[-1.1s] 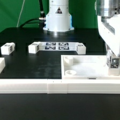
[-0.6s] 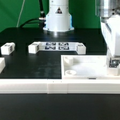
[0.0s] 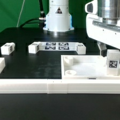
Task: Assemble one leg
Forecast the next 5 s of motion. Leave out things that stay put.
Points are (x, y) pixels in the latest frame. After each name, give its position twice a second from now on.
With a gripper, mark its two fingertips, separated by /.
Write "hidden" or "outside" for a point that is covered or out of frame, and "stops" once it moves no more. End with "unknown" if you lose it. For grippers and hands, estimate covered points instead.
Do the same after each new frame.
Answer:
gripper: (106, 56)/outside (102, 58)/outside (102, 60)/outside (107, 60)/(118, 60) (107, 59)/(117, 61) (111, 58)/(117, 62) (113, 58)/(114, 62) (111, 57)/(114, 65) (106, 58)/outside (103, 58)/outside (100, 60)/outside

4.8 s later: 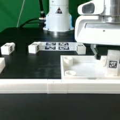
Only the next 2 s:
white table leg with markers: (113, 63) (113, 63) (108, 63) (106, 63) (105, 63)
white square tabletop: (90, 68) (90, 68) (87, 67) (85, 67) (85, 67)
gripper: (101, 59)/outside (105, 60)/outside (106, 60)/(117, 61) (100, 60)/(111, 62) (94, 59)/(118, 63)

